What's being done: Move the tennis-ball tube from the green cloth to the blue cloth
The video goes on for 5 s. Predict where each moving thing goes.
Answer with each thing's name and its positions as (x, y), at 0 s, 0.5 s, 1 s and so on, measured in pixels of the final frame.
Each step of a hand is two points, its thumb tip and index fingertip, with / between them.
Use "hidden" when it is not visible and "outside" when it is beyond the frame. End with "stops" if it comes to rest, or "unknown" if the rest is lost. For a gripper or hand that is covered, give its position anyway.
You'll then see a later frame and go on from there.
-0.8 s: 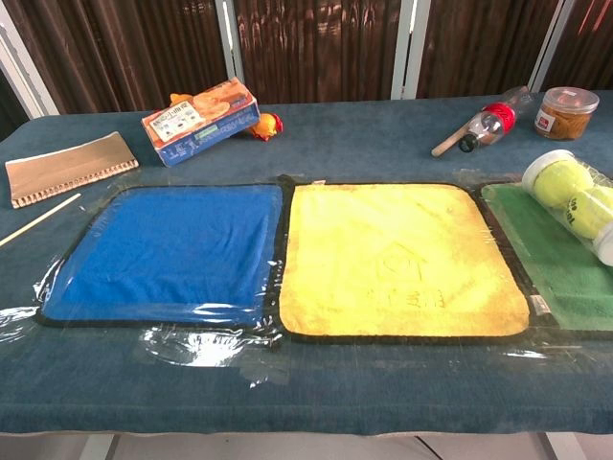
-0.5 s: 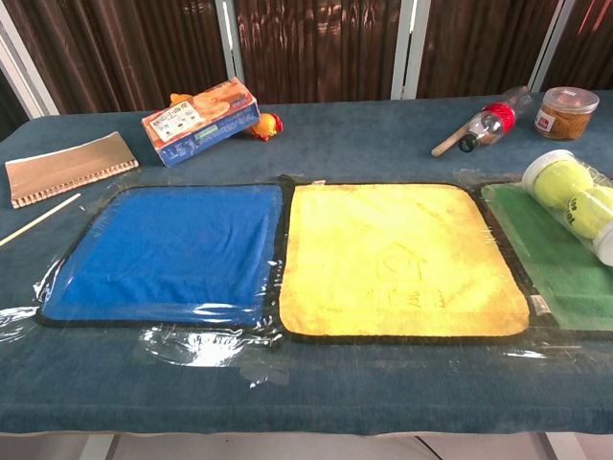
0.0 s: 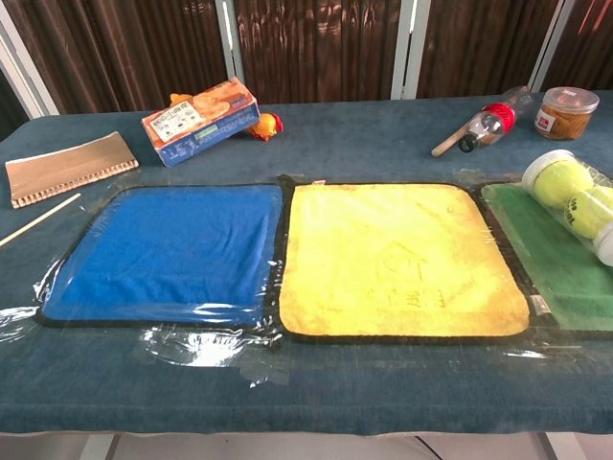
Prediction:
clear tube of tennis balls: (581, 203) (559, 208) (526, 211) (493, 215) (455, 218) (415, 221) (374, 223) (327, 224) (276, 226) (222, 229) (204, 230)
five-fingered robot hand: outside (611, 251)/(590, 203) (590, 254)/(555, 206) (563, 257)/(519, 209) (527, 259)/(482, 214) (491, 262)/(445, 219) (447, 264)/(404, 224) (400, 267)/(359, 227) (352, 266)/(313, 226) (309, 264)/(274, 224) (285, 259)/(253, 218)

